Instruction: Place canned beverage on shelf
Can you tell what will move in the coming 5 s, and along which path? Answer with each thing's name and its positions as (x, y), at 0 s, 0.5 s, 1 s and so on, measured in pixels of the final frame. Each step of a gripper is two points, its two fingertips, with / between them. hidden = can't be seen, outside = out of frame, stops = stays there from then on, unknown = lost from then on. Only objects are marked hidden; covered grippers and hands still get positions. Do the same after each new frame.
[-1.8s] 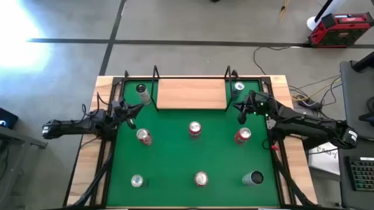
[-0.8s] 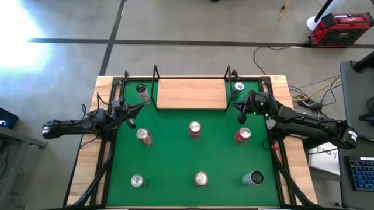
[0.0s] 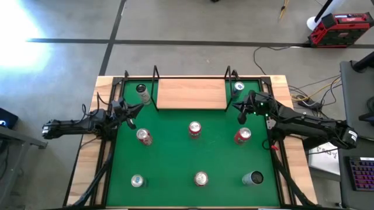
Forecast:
robot's right gripper: (231, 104)/(231, 104) (231, 104)/(231, 104) (231, 104)/(231, 104) (231, 104)/(231, 104) (231, 104)/(231, 104) (231, 104)/(231, 104) (231, 104)/(231, 104) (231, 104)/(231, 104) (231, 104)/(231, 104) (230, 97)/(230, 97) (232, 92)/(232, 92)

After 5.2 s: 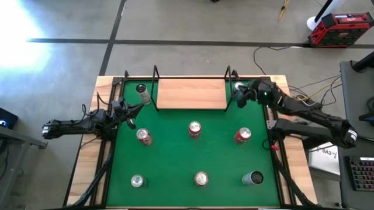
robot's right gripper: (238, 86)/(238, 86) (240, 87)/(240, 87) (240, 81)/(240, 81) (242, 81)/(242, 81) (245, 87)/(245, 87) (245, 88)/(245, 88) (242, 88)/(247, 87) (237, 86)/(246, 85) (235, 89)/(244, 88) (234, 87)/(243, 86) (233, 86)/(244, 85)

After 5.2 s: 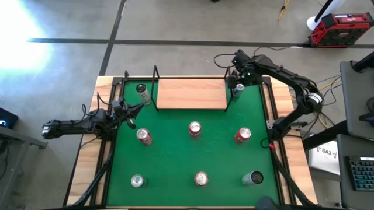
slim blue and silver can: (238, 92) (237, 92) (237, 93) (238, 97) (242, 104) (243, 109) (233, 108) (224, 104) (218, 92) (216, 85) (217, 83)
robot's right gripper: (232, 88)/(243, 86) (232, 88)/(242, 87) (232, 89)/(239, 88) (237, 87)/(244, 86) (245, 97)/(253, 96) (240, 110)/(248, 108) (228, 112)/(235, 108) (219, 108)/(225, 102) (214, 94)/(220, 87) (213, 82)/(218, 76) (214, 78)/(219, 73)

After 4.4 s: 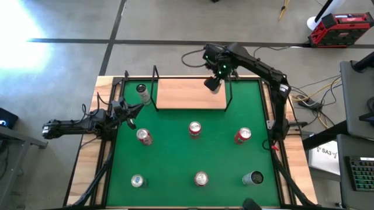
robot's right gripper: (213, 84)/(219, 78) (213, 79)/(219, 73) (214, 77)/(220, 72) (214, 78)/(219, 73) (213, 79)/(219, 74) (213, 80)/(219, 75) (213, 81)/(219, 75) (213, 81)/(222, 73) (223, 97)/(234, 89) (238, 125)/(252, 122) (237, 137)/(251, 133)

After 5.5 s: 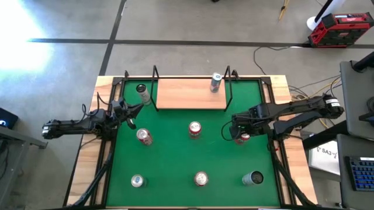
red soda can: (242, 136) (242, 136) (240, 135) (230, 131) (216, 118) (208, 103) (200, 94) (202, 90) stops
robot's right gripper: (237, 139)/(250, 136) (235, 138)/(248, 135) (235, 137)/(245, 135) (223, 132)/(233, 129) (211, 121)/(218, 114) (202, 102)/(212, 99) (195, 94)/(205, 91) (197, 90)/(207, 86) stops

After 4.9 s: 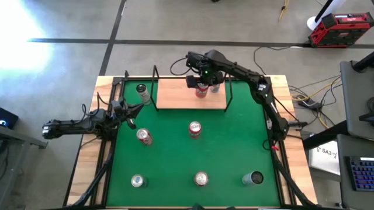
robot's right gripper: (196, 88)/(207, 86) (197, 90)/(208, 88) (196, 91)/(207, 89) (196, 96)/(209, 92) (196, 105)/(210, 101) (195, 99)/(209, 98) (198, 100)/(212, 99) (197, 95)/(211, 94) (197, 90)/(211, 89) (195, 89)/(208, 89) (196, 89)/(206, 89)

